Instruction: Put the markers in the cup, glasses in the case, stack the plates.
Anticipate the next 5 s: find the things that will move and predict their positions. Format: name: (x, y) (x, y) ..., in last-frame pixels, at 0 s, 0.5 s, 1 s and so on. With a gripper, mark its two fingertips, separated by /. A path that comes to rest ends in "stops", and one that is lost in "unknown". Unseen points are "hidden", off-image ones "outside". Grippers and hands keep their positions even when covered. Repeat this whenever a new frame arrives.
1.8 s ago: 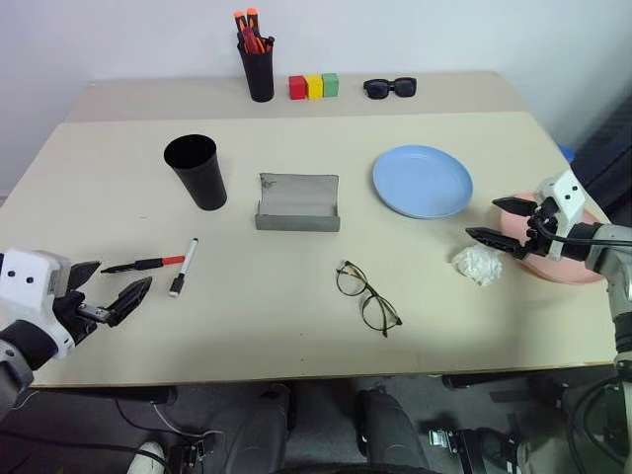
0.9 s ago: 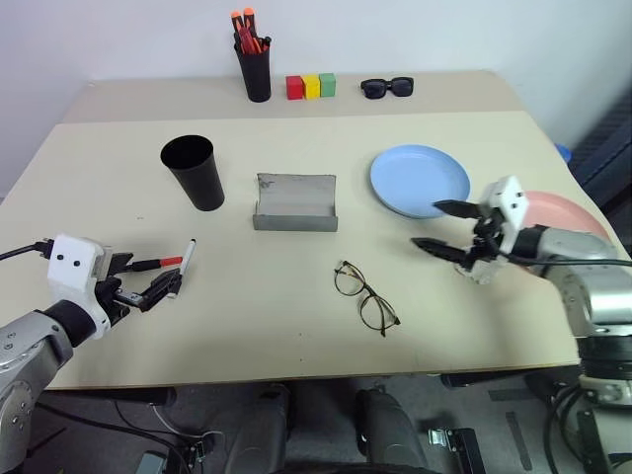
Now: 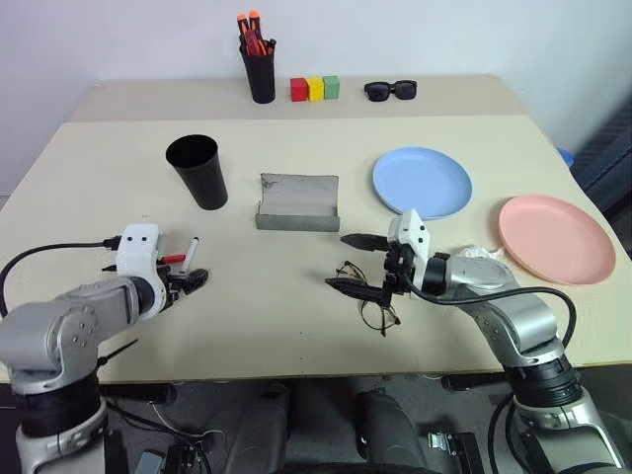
white marker with black cap: (184, 268) (172, 199) (161, 131) (164, 93) hidden hidden hidden hidden hidden hidden hidden
black and red marker: (144, 264) hidden hidden hidden (130, 264) (130, 264) (121, 214) (105, 130) (129, 69) (154, 107) (180, 146)
left gripper: (175, 260)/(208, 272) (167, 199)/(190, 206) (160, 137)/(172, 140) (166, 104)/(172, 104) (155, 110)/(181, 107) (111, 168)/(156, 168) (92, 173)/(130, 176) (93, 120)/(115, 120) (130, 81)/(137, 80) (171, 103)/(198, 106) (211, 125)/(259, 131)
right gripper: (340, 239)/(324, 280) (324, 216)/(305, 257) (309, 193)/(285, 233) (299, 174)/(270, 211) (297, 170)/(265, 203) (306, 171)/(276, 206) (313, 173)/(285, 211) (314, 175)/(287, 215) (320, 160)/(291, 196) (332, 164)/(306, 202) (345, 169)/(320, 209)

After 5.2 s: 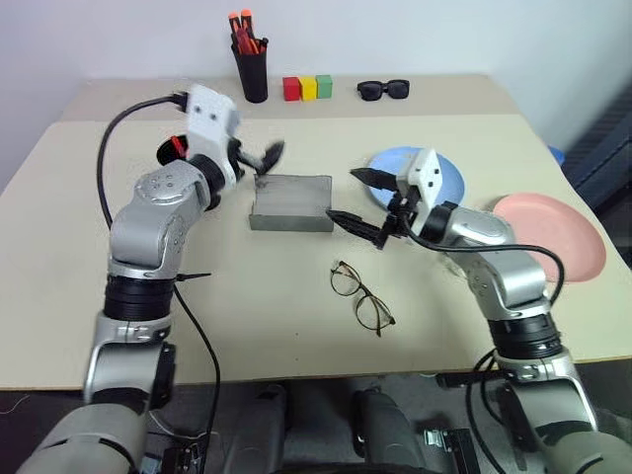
grey glasses case: (297, 202) (297, 202) (292, 215) (285, 239) (280, 259) stops
round-framed eyeglasses: (367, 297) (367, 297) (367, 297) (367, 297) (367, 297) (369, 292) (381, 279) (394, 274) (397, 270) (401, 267) (353, 258)
left gripper: (227, 134)/(283, 141) (262, 202)/(288, 226) (273, 225)/(283, 242) (269, 239)/(275, 260) (260, 253)/(263, 279) (235, 282)/(242, 311) (232, 285)/(242, 312) (254, 285)/(265, 312) (265, 285)/(275, 311) (269, 286)/(279, 313) (234, 283)/(248, 306)
right gripper: (350, 171)/(326, 211) (381, 217)/(368, 263) (383, 230)/(368, 273) (378, 251)/(363, 288) (371, 273)/(357, 297) (363, 282)/(360, 287) (374, 272)/(372, 277) (389, 266)/(387, 273) (400, 254)/(399, 276) (406, 247)/(403, 270) (356, 240)/(354, 256)

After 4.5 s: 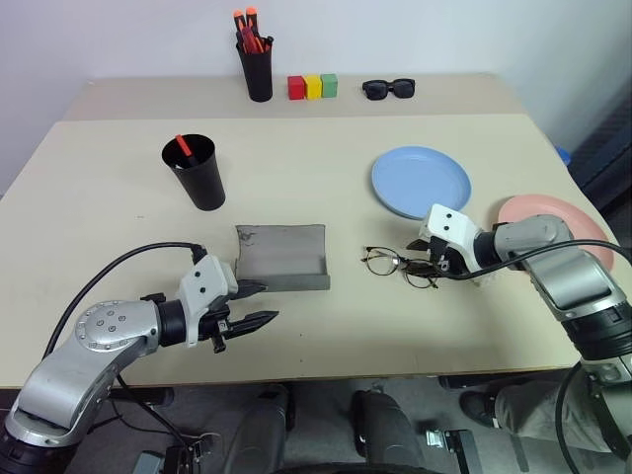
grey glasses case: (280, 259) (280, 259) (280, 259) (281, 259) (284, 260) (287, 260) (284, 266) (285, 271) stops
round-framed eyeglasses: (401, 267) (353, 258) (306, 249) (286, 249) (289, 257) (291, 259) (288, 263) hidden hidden hidden hidden
blue plate: (422, 182) (422, 182) (422, 182) (422, 182) (422, 182) (422, 182) (422, 182) (424, 180) (427, 177) (463, 183) (555, 236)
left gripper: (269, 286)/(279, 313) (234, 283)/(248, 306) (199, 279)/(217, 299) (183, 272)/(201, 289) (192, 249)/(206, 261) (251, 209)/(256, 214) (277, 224)/(280, 228) (278, 242)/(281, 246) (277, 253)/(280, 257) (303, 260)/(306, 264) (368, 282)/(369, 286)
right gripper: (406, 247)/(403, 270) (356, 240)/(354, 256) (307, 234)/(305, 243) (288, 233)/(285, 244) (288, 221)/(282, 262) (344, 221)/(334, 270) (387, 225)/(373, 273) (400, 218)/(388, 254) (411, 207)/(404, 224) (448, 210)/(444, 221) (535, 257)/(534, 268)

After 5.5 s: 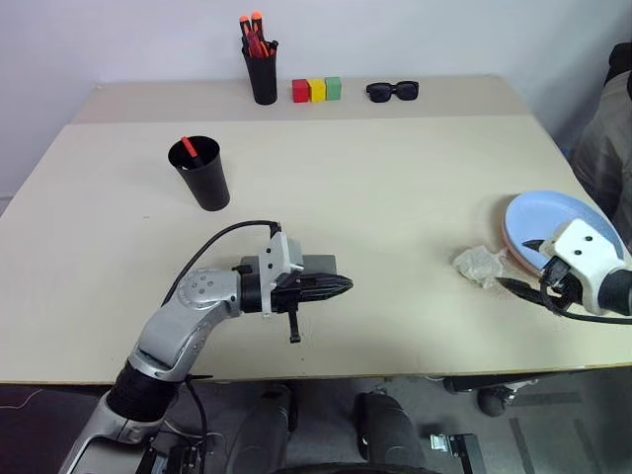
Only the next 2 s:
left gripper: (352, 280)/(354, 284) (349, 276)/(351, 279) (298, 263)/(301, 266) (248, 250)/(251, 253) (201, 254)/(205, 257)
right gripper: (521, 243)/(496, 278) (484, 263)/(475, 273) (478, 238)/(463, 254) (472, 213)/(451, 236) (450, 203)/(430, 230)

